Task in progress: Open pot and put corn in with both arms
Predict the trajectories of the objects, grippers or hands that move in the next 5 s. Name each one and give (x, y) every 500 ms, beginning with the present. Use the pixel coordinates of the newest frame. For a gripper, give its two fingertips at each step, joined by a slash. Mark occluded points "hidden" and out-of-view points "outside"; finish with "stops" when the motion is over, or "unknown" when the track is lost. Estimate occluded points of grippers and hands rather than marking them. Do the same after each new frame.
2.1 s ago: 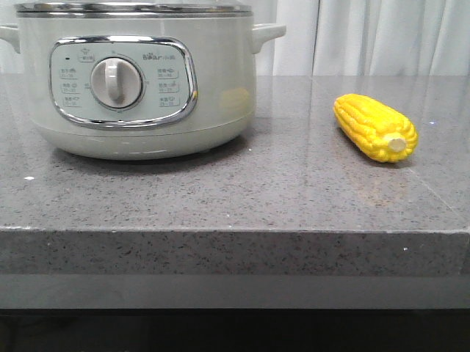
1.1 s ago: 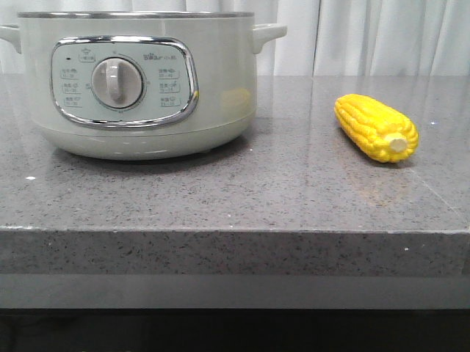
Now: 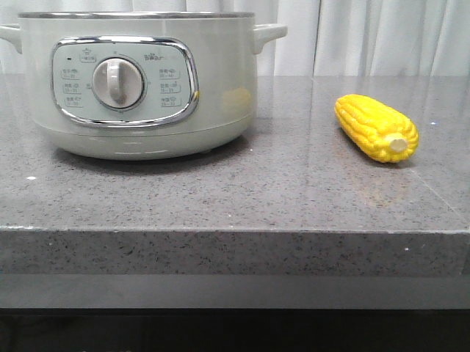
yellow corn cob: (375, 128) (377, 128) (308, 86) (240, 45) (171, 3) hidden hidden hidden hidden hidden hidden
robot's right gripper: outside (361, 88)/(413, 99) (362, 105)/(391, 111) outside outside (155, 1)/(193, 12) outside outside outside outside outside

